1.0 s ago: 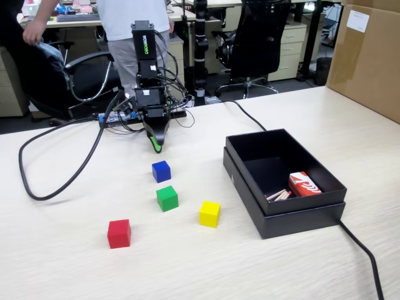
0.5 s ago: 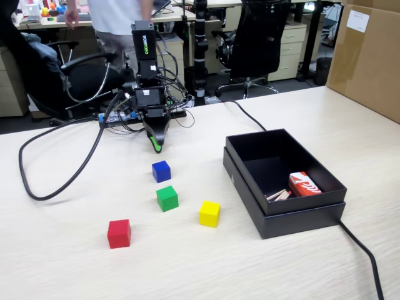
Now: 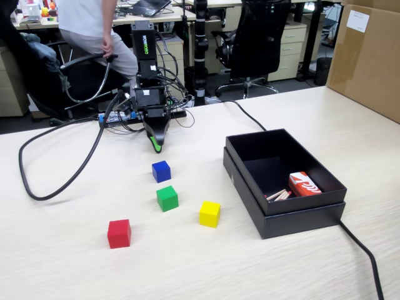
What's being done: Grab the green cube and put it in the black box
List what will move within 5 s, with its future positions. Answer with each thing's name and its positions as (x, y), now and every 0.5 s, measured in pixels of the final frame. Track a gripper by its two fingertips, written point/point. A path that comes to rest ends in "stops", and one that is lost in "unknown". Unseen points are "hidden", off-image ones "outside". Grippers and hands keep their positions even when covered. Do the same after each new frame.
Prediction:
green cube: (168, 198) (168, 198) (168, 198) (168, 198) (168, 198) (168, 198) (168, 198) (168, 194) (194, 185) (226, 176) (259, 167)
black robot gripper: (158, 152)/(161, 145) (158, 152)/(161, 145) (158, 152)/(161, 145) (160, 144)/(163, 144) (161, 138)/(165, 136) (162, 181)/(166, 185) (165, 197)/(169, 208) (166, 196)/(169, 205) (192, 189)/(197, 195) (224, 182)/(232, 185) (256, 174)/(267, 174)

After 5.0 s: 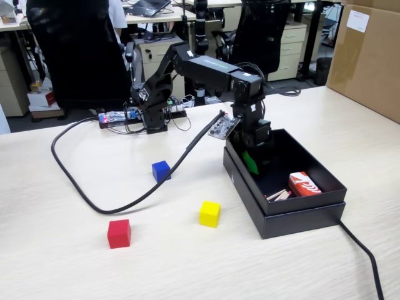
black robot gripper: (256, 174)/(267, 174) (252, 162)/(273, 158) (220, 130)/(240, 121) (173, 124)/(179, 115) (165, 137)/(168, 134) (159, 146)/(161, 144) (158, 149)/(161, 145) (158, 152)/(161, 145) stops

